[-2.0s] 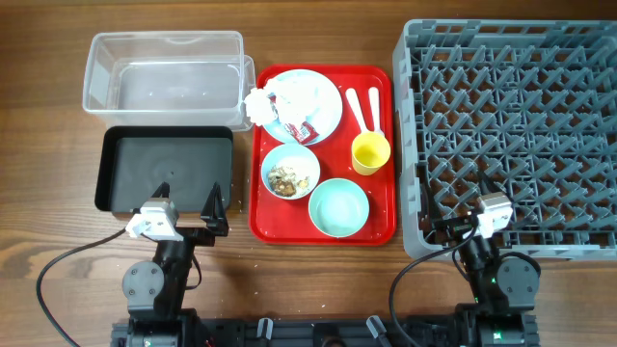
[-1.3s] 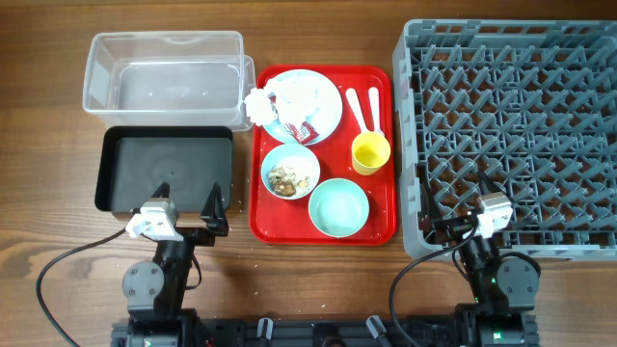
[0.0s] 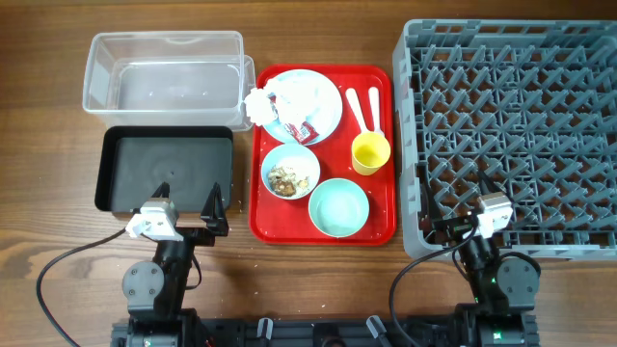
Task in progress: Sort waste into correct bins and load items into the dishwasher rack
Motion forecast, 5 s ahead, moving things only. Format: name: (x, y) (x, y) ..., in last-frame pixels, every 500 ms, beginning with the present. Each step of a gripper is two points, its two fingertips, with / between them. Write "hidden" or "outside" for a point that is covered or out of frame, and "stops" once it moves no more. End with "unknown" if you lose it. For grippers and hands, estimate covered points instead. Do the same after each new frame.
robot's left gripper: (168, 184)/(215, 185) (168, 184)/(215, 185) (168, 184)/(215, 185) (168, 184)/(215, 185) (168, 184)/(215, 185) (168, 184)/(215, 185) (168, 184)/(215, 185) (166, 183)/(214, 184) (162, 153)/(216, 163) (221, 61)/(272, 66) (263, 62)/(308, 67)
robot's right gripper: (425, 184)/(476, 172) (425, 184)/(476, 172) (425, 184)/(476, 172) (425, 184)/(476, 172) (425, 184)/(476, 172) (425, 184)/(476, 172) (425, 184)/(476, 172) (424, 183)/(474, 169) (424, 160)/(478, 133) (420, 106)/(469, 89) (421, 121)/(468, 120)

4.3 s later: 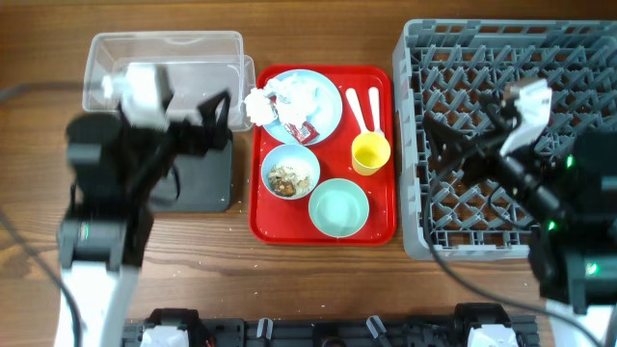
crumpled white napkin: (282, 100) (282, 100) (282, 100) (282, 100) (282, 100) hidden hidden hidden (187, 84) stops
red wrapper: (301, 131) (301, 131) (301, 131) (301, 131) (301, 131) (300, 127) (299, 122) (278, 84) (228, 93) (220, 96) (222, 97)
robot's left gripper: (174, 89)/(227, 95) (250, 67)/(295, 71) (279, 53)/(328, 59) (285, 40)/(332, 41) (267, 84)/(310, 71) (270, 107)/(309, 90) (289, 107)/(289, 107) (282, 50)/(282, 50) (184, 56)/(199, 49) (198, 71)/(235, 57) (333, 125)/(369, 132)
robot's right gripper: (425, 119)/(478, 97) (413, 119)/(456, 114) (430, 122)/(479, 124) (431, 124)/(481, 127) (431, 129)/(480, 132) (430, 135)/(479, 139) stops

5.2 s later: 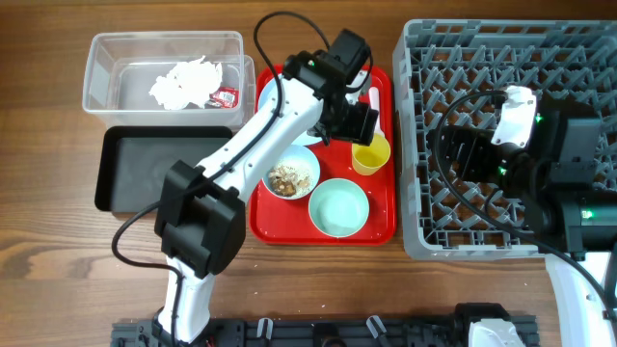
yellow cup: (370, 153) (370, 153) (359, 134) (331, 85) (343, 81) (355, 87) (425, 91) (454, 160) (446, 193) (439, 200) (439, 200)
robot's left gripper: (337, 133)/(371, 141) (340, 142)/(364, 146) (358, 147)/(358, 147) (315, 92)/(315, 92) (333, 93)/(333, 93) (345, 101)/(345, 101) (340, 110)/(345, 101) (290, 113)/(303, 110) (281, 112)/(296, 109) (272, 99)/(291, 96) (257, 110)/(275, 106)
robot's right gripper: (430, 135)/(479, 140) (430, 135)/(479, 140) (430, 136)/(478, 141) (396, 119)/(430, 113) (376, 97)/(387, 75) (358, 99)/(362, 88) (433, 81)/(443, 86) (449, 163)/(479, 174) (437, 182)/(466, 192) (437, 132)/(478, 145) (366, 120)/(403, 126)

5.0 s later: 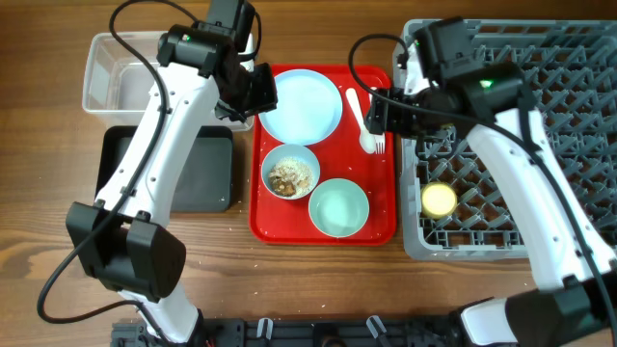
light blue bowl: (290, 172) (291, 171) (293, 171) (262, 158) (204, 153) (168, 155) (165, 146) (185, 124) (190, 125) (293, 163) (286, 178)
rice and food scraps: (288, 179) (289, 179) (292, 178) (259, 164) (197, 165) (160, 186) (163, 183) stops
robot's left gripper: (257, 110)/(275, 106) (307, 156)/(329, 152) (319, 167)/(320, 167) (294, 144)/(294, 144) (203, 145)/(203, 145) (152, 141)/(152, 141) (146, 134)/(146, 134) (174, 116)/(174, 116) (172, 111)/(172, 111) (309, 158)/(309, 158) (304, 180)/(317, 183)
robot's right gripper: (366, 120)/(403, 126) (418, 113)/(463, 131) stops

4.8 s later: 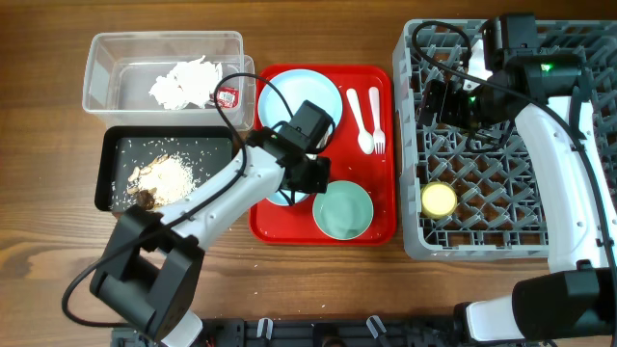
mint green bowl: (343, 209) (343, 209) (343, 209) (343, 209) (340, 204) (372, 147) hidden hidden hidden (460, 50) (443, 62)
robot's left gripper: (313, 183)/(313, 183) (295, 172)/(321, 176) (230, 134)/(260, 123) (215, 134)/(248, 118) (214, 134)/(249, 117) (211, 136)/(254, 115) stops
robot's right gripper: (417, 115)/(463, 129) (402, 119)/(448, 130) (349, 166)/(392, 164) (346, 191)/(374, 188) (357, 198)/(368, 197) (379, 171)/(380, 171) (492, 43)/(492, 43) (476, 46)/(477, 46) (444, 46)/(445, 46) (472, 48)/(472, 48) (417, 56)/(448, 45)

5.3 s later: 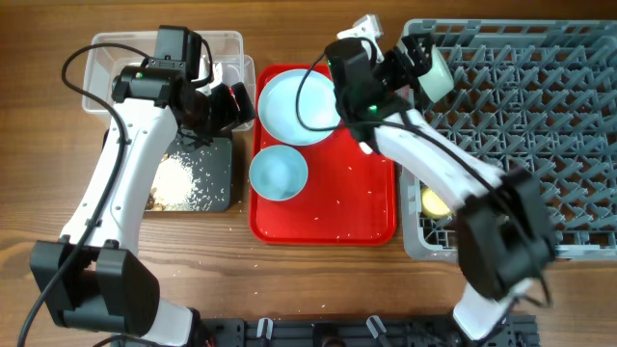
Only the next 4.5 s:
light blue bowl: (279, 173) (279, 173) (282, 172) (356, 145) (487, 108) (484, 115) (456, 127) (441, 137) (439, 136) hidden
robot's right gripper: (390, 59)/(427, 37) (288, 158)/(317, 159) (301, 180)/(313, 183) (399, 124)/(399, 125) (513, 133)/(513, 133) (491, 122)/(492, 122) (460, 133)/(468, 131) (368, 107)/(421, 106) (320, 124)/(343, 132) (341, 132)/(343, 133)

